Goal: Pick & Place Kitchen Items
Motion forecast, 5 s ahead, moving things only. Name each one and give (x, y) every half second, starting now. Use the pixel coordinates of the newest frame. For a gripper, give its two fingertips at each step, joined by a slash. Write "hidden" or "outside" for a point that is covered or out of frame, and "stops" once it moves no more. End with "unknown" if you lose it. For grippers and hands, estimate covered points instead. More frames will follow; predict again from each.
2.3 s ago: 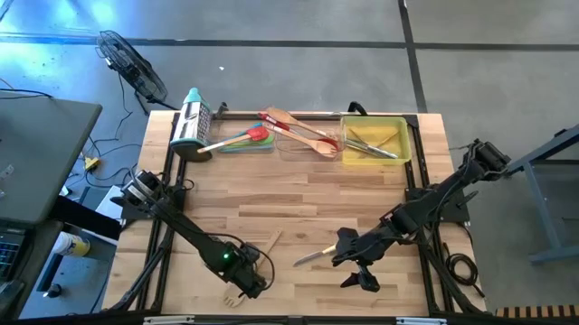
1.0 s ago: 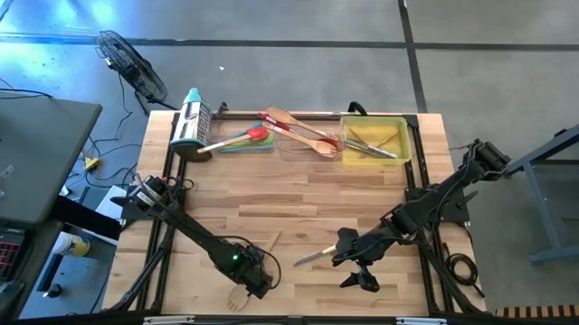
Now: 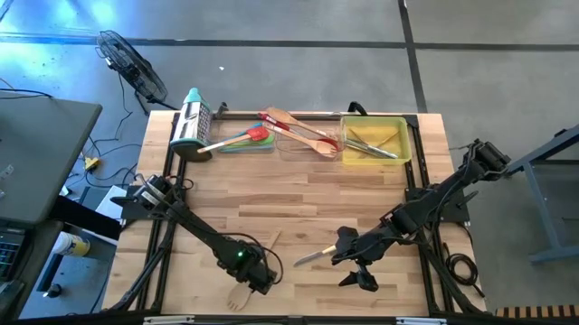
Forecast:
long wooden spoon: (253, 273) (253, 273) (253, 273) (255, 274) (257, 274) (258, 274) (261, 273) (271, 264) (281, 255) (299, 252) (312, 243)
robot's left gripper: (238, 270)/(248, 276) (241, 270)/(252, 277) (243, 270)/(253, 278) (243, 270)/(252, 277) (245, 273)/(250, 276) (244, 274)/(248, 277) (244, 273)/(249, 277) (246, 270)/(250, 274) (264, 261)/(268, 265) (293, 249)/(297, 254) (310, 246)/(314, 253)
robot's right gripper: (340, 285)/(334, 266) (340, 285)/(334, 266) (338, 284)/(332, 264) (338, 284)/(332, 265) (338, 284)/(332, 265) (338, 284)/(332, 265) (338, 285)/(332, 265) (340, 286)/(333, 267) (337, 279)/(335, 260) (330, 240)/(327, 220) (332, 239)/(327, 215)

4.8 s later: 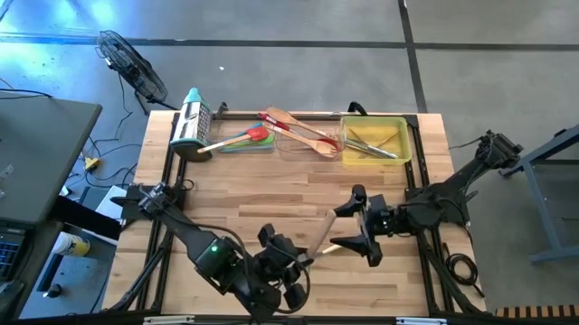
long wooden spoon: (310, 250) (315, 229) (315, 219) (315, 215) (319, 211) (330, 206) (340, 201) (336, 180) (333, 159) (324, 129) (310, 108)
robot's left gripper: (309, 251)/(313, 259) (312, 227)/(317, 234) (312, 218)/(317, 224) (312, 215)/(317, 221) (312, 215)/(316, 220) (314, 220)/(314, 220) (304, 260)/(304, 261) (303, 249)/(303, 249) (293, 225)/(293, 225) (270, 195)/(270, 195) (268, 188)/(268, 188)
robot's right gripper: (331, 239)/(327, 216) (324, 230)/(324, 207) (323, 214)/(327, 192) (321, 207)/(325, 187) (319, 197)/(320, 192) (317, 203)/(317, 202) (323, 193)/(323, 192) (322, 168)/(322, 167) (320, 156)/(319, 155) (317, 126)/(316, 125) (295, 100)/(294, 99)

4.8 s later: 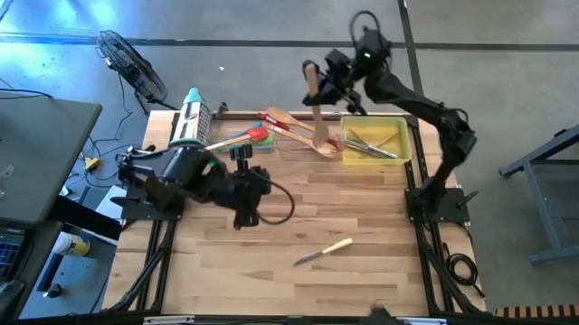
long wooden spoon: (317, 108) (306, 109) (311, 114) (316, 121) (317, 129) (315, 133) stops
robot's left gripper: (268, 183)/(268, 183) (268, 185)/(268, 185) (268, 179)/(268, 179) (269, 175)/(269, 175) (269, 175)/(269, 175) (269, 175)/(269, 175) (269, 176)/(269, 176) (269, 177)/(269, 177) (279, 199)/(279, 200) (278, 209)/(282, 220) (262, 229)/(266, 243)
robot's right gripper: (306, 104)/(305, 103) (292, 103)/(292, 103) (297, 103)/(296, 103) (301, 111)/(301, 111) (303, 124)/(302, 124) (300, 132)/(300, 130) (300, 136)/(301, 129) (302, 134)/(304, 120) (348, 177)/(338, 163) (379, 218)/(366, 203) (368, 224)/(361, 203)

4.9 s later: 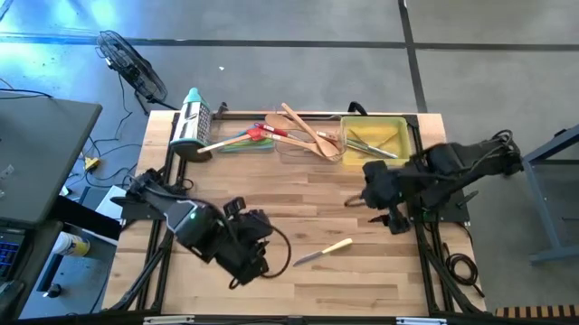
knife with cream handle: (324, 252) (324, 252) (324, 252) (324, 252) (324, 252) (325, 252) (323, 246) (334, 221) (363, 178) (384, 133) (371, 118)
robot's left gripper: (263, 227)/(268, 240) (250, 243)/(255, 256) (241, 253)/(245, 265) (243, 271)/(246, 285) (242, 275)/(245, 288) (244, 271)/(247, 284) (244, 271)/(247, 284) (244, 270)/(248, 283) (251, 255)/(255, 268) (267, 232)/(272, 244) (271, 222)/(275, 234)
robot's right gripper: (370, 221)/(362, 200) (347, 244)/(342, 223) (345, 260)/(339, 241) (336, 255)/(329, 237) (340, 253)/(334, 236) (341, 250)/(337, 236) (339, 239)/(338, 236) (342, 223)/(342, 219) (379, 177)/(380, 174) (402, 140)/(404, 137) (378, 122)/(379, 119)

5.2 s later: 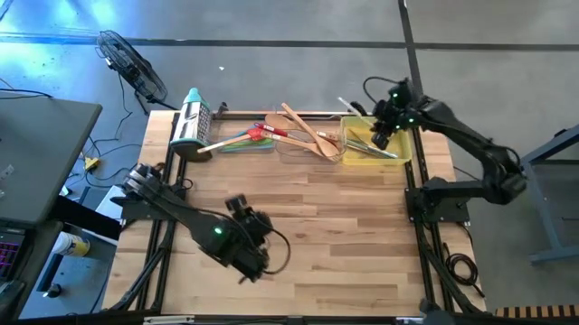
knife with cream handle: (362, 118) (366, 129) (370, 139) (373, 147) stops
robot's left gripper: (260, 214)/(265, 226) (244, 188)/(249, 199) (255, 190)/(259, 201) (258, 189)/(261, 200) (258, 189)/(260, 200) (256, 179)/(259, 186) (256, 194)/(256, 194) (240, 191)/(240, 191) (234, 197)/(234, 197) (241, 209)/(241, 209) (237, 218)/(237, 218)
robot's right gripper: (371, 129)/(373, 127) (374, 143)/(375, 141) (382, 151)/(384, 149) (382, 155)/(386, 150) (372, 157)/(382, 147) (377, 166)/(383, 155) (381, 179)/(381, 177) (392, 183)/(392, 183) (402, 194)/(402, 193) (390, 161)/(390, 161) (384, 162)/(384, 162)

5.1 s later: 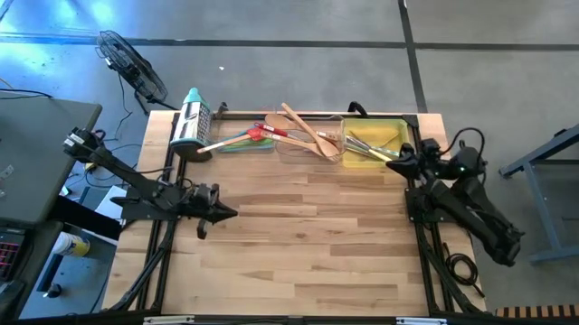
robot's left gripper: (237, 217)/(237, 217) (237, 217)/(237, 217) (237, 216)/(237, 216) (238, 215)/(238, 215) (238, 212)/(238, 212) (236, 212)/(236, 212) (232, 221)/(232, 221) (232, 221)/(232, 221) (232, 221)/(232, 221) (231, 218)/(231, 218) (225, 212)/(225, 212)
robot's right gripper: (385, 163)/(385, 163) (390, 161)/(390, 161) (355, 186)/(355, 186) (361, 192)/(361, 192) (361, 197)/(361, 197) stops

